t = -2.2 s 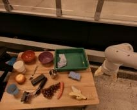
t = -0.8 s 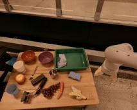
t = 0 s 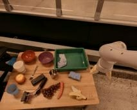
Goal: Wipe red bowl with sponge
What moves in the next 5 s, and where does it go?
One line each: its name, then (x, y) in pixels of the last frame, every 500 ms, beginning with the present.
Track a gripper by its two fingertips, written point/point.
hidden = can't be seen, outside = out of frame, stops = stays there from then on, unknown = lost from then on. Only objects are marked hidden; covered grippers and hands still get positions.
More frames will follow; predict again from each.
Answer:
robot's right gripper: (93, 73)/(111, 77) (79, 69)/(95, 73) (79, 70)/(94, 74) (75, 71)/(90, 76) (73, 71)/(86, 76) (72, 70)/(86, 75) (72, 69)/(85, 73) (72, 69)/(86, 73) (72, 70)/(86, 75) (73, 72)/(85, 77) (74, 74)/(82, 78)

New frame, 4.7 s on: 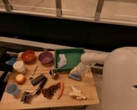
blue sponge: (75, 76) (74, 76) (72, 76) (71, 74) (68, 70) (65, 66) (62, 61) (55, 59) (47, 58) (42, 57) (37, 58)
robot's right gripper: (73, 72)/(85, 78) (75, 75)/(81, 78) (77, 76)/(78, 77) (77, 75)/(77, 75) (77, 71)/(78, 71) (74, 64)/(75, 65) (70, 62)/(70, 62) (69, 61)/(69, 62) (58, 58)/(59, 58) (45, 56)/(46, 56) (46, 56)/(47, 56)

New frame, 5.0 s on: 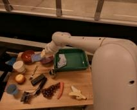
blue sponge: (37, 58) (33, 54) (30, 49) (30, 49) (28, 50) (27, 50) (25, 50) (26, 53) (28, 54) (31, 54) (31, 54)
robot's right gripper: (46, 56)/(47, 56) (42, 52)/(43, 52) (39, 47)/(40, 47) (39, 47)/(40, 47) (38, 48)/(38, 48) (36, 48)/(37, 48) (34, 49)/(35, 48) (34, 50)/(35, 50) (36, 52)/(37, 52) (39, 53)/(39, 53) (37, 50)/(37, 50)

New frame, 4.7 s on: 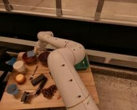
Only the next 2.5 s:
blue sponge: (31, 54) (30, 54) (29, 55) (30, 55) (29, 53) (29, 55)
robot's right gripper: (39, 52)/(40, 52) (34, 50)/(35, 50) (35, 52)/(36, 52) (39, 52)/(40, 52) (37, 50)/(38, 50) (36, 52)/(36, 52)

